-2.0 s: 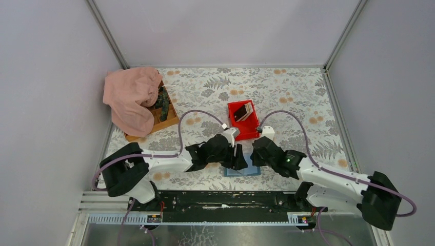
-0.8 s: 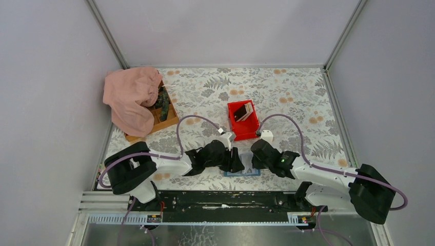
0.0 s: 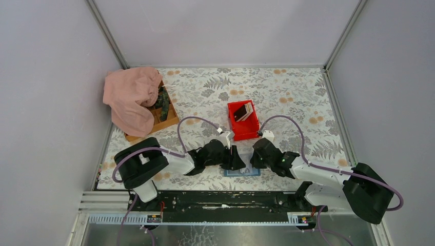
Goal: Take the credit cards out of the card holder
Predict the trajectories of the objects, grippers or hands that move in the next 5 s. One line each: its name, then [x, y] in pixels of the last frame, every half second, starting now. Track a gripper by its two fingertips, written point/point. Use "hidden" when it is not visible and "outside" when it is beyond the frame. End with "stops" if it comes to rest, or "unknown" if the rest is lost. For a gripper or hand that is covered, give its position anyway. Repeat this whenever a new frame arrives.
silver credit card: [243, 165] [245, 165] [247, 165] [247, 165] [247, 165] [247, 165] [247, 165] [247, 165] [241, 163] [234, 160] [237, 173]
robot's left gripper: [240, 164]/[245, 165] [242, 165]/[245, 166] [244, 164]/[247, 164] [242, 161]/[245, 162] [239, 165]/[243, 165] [242, 164]/[250, 163] [243, 165]/[247, 165] [245, 165]/[245, 165] [238, 161]/[238, 161] [231, 158]/[231, 158] [233, 175]/[233, 175]
robot's right gripper: [251, 160]/[251, 160] [252, 160]/[252, 160] [257, 161]/[257, 161] [260, 163]/[260, 163] [258, 162]/[258, 162] [258, 162]/[258, 162] [258, 162]/[258, 162] [258, 162]/[258, 162] [258, 162]/[258, 162] [254, 158]/[258, 157] [250, 160]/[256, 154]

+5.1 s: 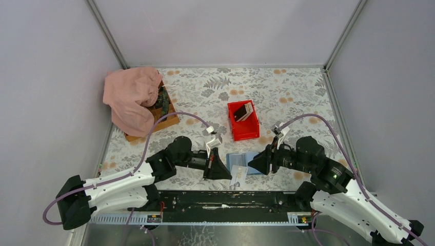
silver credit card: [239, 177] [240, 177] [241, 176] [243, 163] [244, 130] [241, 106] [240, 102] [243, 105] [242, 109] [241, 111] [239, 112]
robot's left gripper: [232, 178]/[232, 178] [234, 179]/[234, 179] [236, 177]/[236, 177] [235, 171]/[236, 175] [213, 160]/[221, 169] [201, 151]/[213, 158] stops
robot's right gripper: [248, 164]/[253, 157] [249, 169]/[251, 164] [247, 170]/[248, 167] [249, 164]/[249, 164] [253, 127]/[253, 127] [245, 100]/[245, 100] [244, 98]/[244, 98] [247, 103]/[247, 103] [246, 107]/[246, 107] stops

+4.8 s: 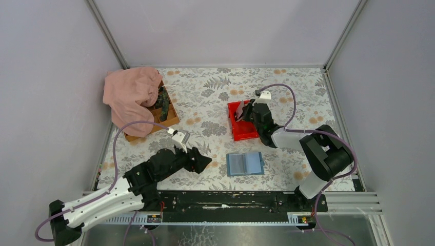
blue card holder: [245, 164] [245, 164] [245, 164] [245, 164] [245, 164] [245, 164] [242, 164] [240, 164] [245, 166] [251, 168] [253, 168]
robot's left gripper: [199, 153]/[212, 160] [199, 153]/[212, 160] [207, 156]/[216, 161] [223, 165]/[225, 166] [216, 150]/[222, 152] [201, 152]/[206, 151] [198, 155]/[203, 155] [200, 157]/[206, 157] [224, 155]/[231, 156] [243, 162]/[247, 164] [254, 166]/[258, 168]
robot's right gripper: [244, 106]/[244, 106] [240, 105]/[250, 105] [255, 111]/[261, 111] [255, 147]/[255, 147] [238, 159]/[243, 157] [230, 166]/[236, 163] [231, 164]/[231, 164] [235, 162]/[235, 162] [244, 163]/[244, 163] [251, 164]/[253, 164] [256, 162]/[264, 162]

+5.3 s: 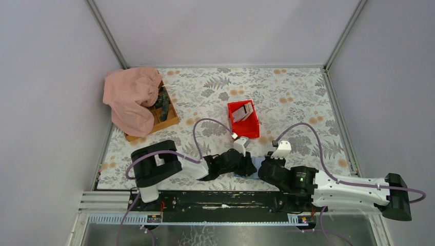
robot's left gripper: [251, 167]/[255, 168] [238, 159]/[242, 160] [230, 159]/[235, 160] [232, 161]/[236, 161] [234, 161]/[234, 161] [229, 158]/[234, 159] stops
robot's right gripper: [263, 162]/[263, 162] [256, 167]/[256, 167] [259, 164]/[259, 164] [257, 164]/[257, 164] [243, 173]/[243, 173] [249, 179]/[249, 179] [264, 174]/[264, 174] [251, 180]/[251, 180] [260, 183]/[260, 183] [268, 176]/[268, 176] [265, 167]/[265, 167]

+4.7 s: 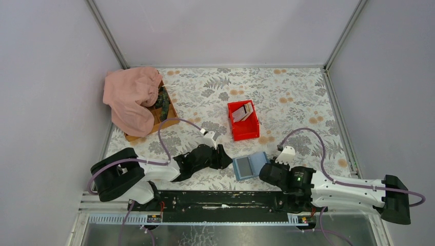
blue card holder: [251, 166] [251, 166] [251, 166] [239, 164] [233, 163] stops
dark grey credit card: [244, 167] [244, 167] [244, 167] [232, 166] [225, 165] stops
robot's left gripper: [225, 158]/[232, 159] [227, 159]/[233, 160] [227, 158]/[234, 160] [226, 159]/[233, 160] [221, 159]/[224, 160] stops
robot's right gripper: [268, 171]/[268, 171] [266, 165]/[266, 165] [271, 166]/[271, 166] [253, 163]/[253, 163] [249, 155]/[249, 155] [234, 155]/[235, 155] [228, 167]/[232, 165] stops

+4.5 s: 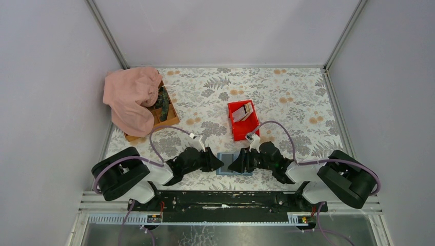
dark grey credit card: [227, 162] [227, 163] [228, 163] [228, 163] [228, 164] [231, 164] [232, 164] [232, 164] [233, 164] [236, 165] [241, 165]
robot's left gripper: [220, 163]/[223, 163] [221, 162]/[224, 162] [221, 163]/[224, 163] [221, 159]/[229, 160] [222, 161]/[230, 162] [226, 163]/[233, 164] [227, 162]/[234, 163] [229, 162]/[236, 163] [235, 161]/[241, 162] [238, 163]/[244, 165] [240, 166]/[246, 168]
robot's right gripper: [228, 167]/[233, 165] [228, 168]/[233, 167] [233, 162]/[233, 162] [240, 165]/[240, 165] [240, 166]/[240, 166] [240, 166]/[240, 166] [239, 166]/[239, 166] [242, 166]/[242, 166] [251, 162]/[251, 162] stops

